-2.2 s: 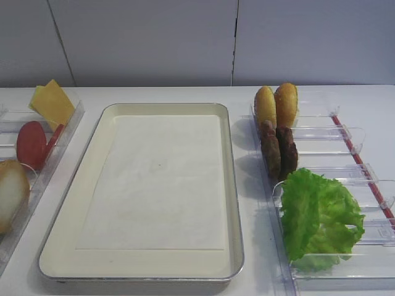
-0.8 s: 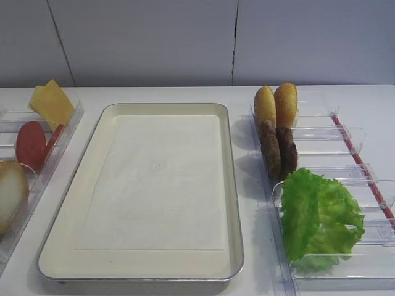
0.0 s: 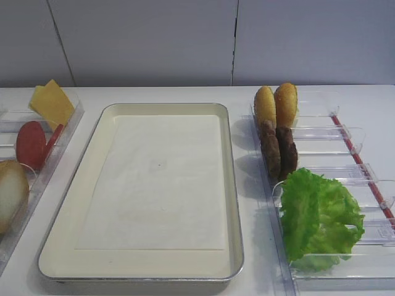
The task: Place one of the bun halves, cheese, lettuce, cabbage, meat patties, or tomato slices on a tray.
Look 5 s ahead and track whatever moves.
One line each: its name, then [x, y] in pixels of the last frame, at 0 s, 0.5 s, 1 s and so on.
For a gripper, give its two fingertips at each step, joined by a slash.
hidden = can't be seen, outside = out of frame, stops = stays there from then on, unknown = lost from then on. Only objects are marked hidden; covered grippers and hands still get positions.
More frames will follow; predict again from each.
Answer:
toasted bun half: [6, 197] [6, 197] [6, 197] [6, 197] [6, 197] [6, 197] [6, 197] [5, 193] [3, 180] [15, 158] [58, 145]
robot's left gripper: outside outside/[8, 150] outside/[15, 154] outside/[17, 157] outside/[20, 168] outside/[20, 179] outside/[17, 183] outside/[7, 182] outside outside/[4, 143] [44, 129]/[54, 125]

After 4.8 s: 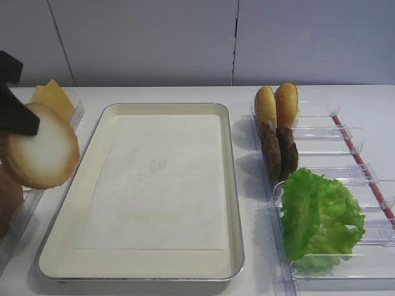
toasted bun half: [40, 146] [97, 142] [142, 168] [159, 191] [162, 201] [159, 203] [155, 205] [154, 207] stops
robot's left gripper: [22, 133]/[33, 129] [88, 131]/[96, 125] [135, 166]/[143, 161] [141, 159]/[148, 153] [157, 195]/[164, 190] [145, 194]/[151, 189] [141, 196]/[150, 190] [128, 200]/[152, 187] [129, 187]/[154, 177] [83, 173]/[113, 172] [42, 146]/[76, 151]

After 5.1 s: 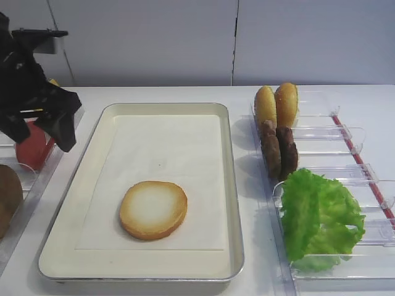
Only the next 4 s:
robot's left gripper: [33, 142]/[68, 147] outside/[25, 102] outside outside outside outside outside outside outside

